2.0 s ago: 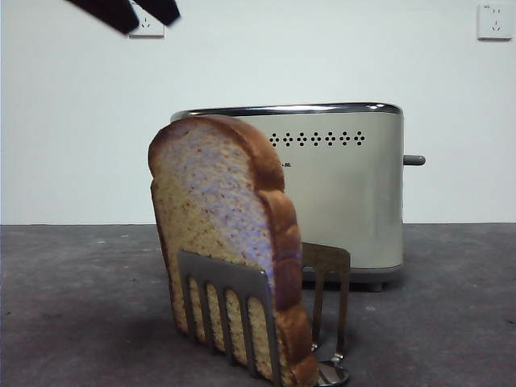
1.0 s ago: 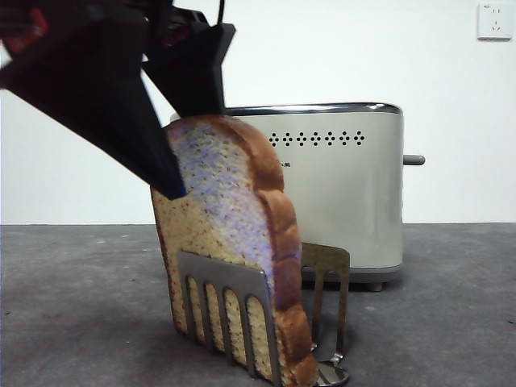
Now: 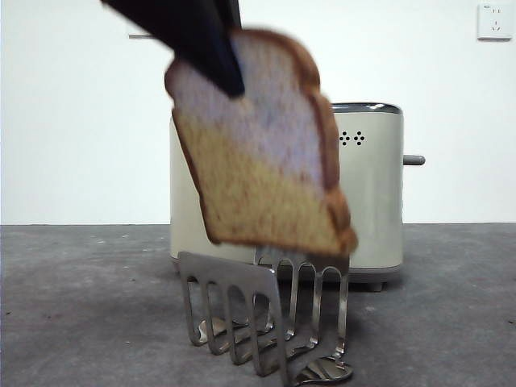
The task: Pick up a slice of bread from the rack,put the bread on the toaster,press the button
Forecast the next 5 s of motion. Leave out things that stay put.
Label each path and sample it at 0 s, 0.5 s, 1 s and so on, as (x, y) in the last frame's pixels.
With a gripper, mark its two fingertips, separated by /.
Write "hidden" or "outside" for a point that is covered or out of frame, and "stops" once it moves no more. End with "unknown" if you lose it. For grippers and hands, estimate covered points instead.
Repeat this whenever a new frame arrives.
slice of bread: (259, 143) (267, 2) (276, 16) (273, 47) (273, 68) (280, 105) (280, 125) (278, 123) (278, 123) (278, 123) (279, 132)
gray toaster lever: (414, 160) (414, 160) (414, 160) (414, 160) (414, 160) (414, 163) (414, 166) (414, 166) (414, 166) (414, 166) (414, 175)
left gripper: (237, 94)/(244, 87) outside outside outside (268, 42)/(271, 40) (280, 84)/(283, 82) (275, 78)/(284, 75) (258, 32)/(277, 26) outside outside outside
right gripper: outside outside outside outside outside outside outside (496, 78)/(498, 82) (425, 93)/(427, 97) (411, 143)/(413, 146) (412, 166)/(414, 169)

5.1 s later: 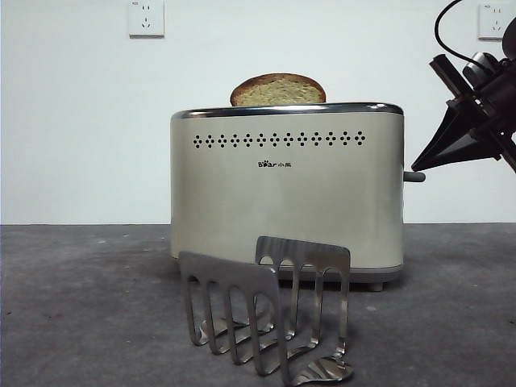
slice of bread: (279, 133) (279, 145) (278, 161) (278, 164) (278, 164) (278, 162) (278, 147) (277, 123) stops
gray toaster lever: (414, 177) (414, 191) (414, 210) (414, 214) (414, 214) (414, 209) (414, 187) (414, 166) stops
right gripper: (412, 168)/(414, 171) (409, 182)/(412, 185) (408, 201)/(410, 204) (409, 205)/(411, 208) (403, 203)/(406, 206) (407, 199)/(409, 202) (416, 163)/(418, 167) (423, 87)/(426, 90) outside outside outside

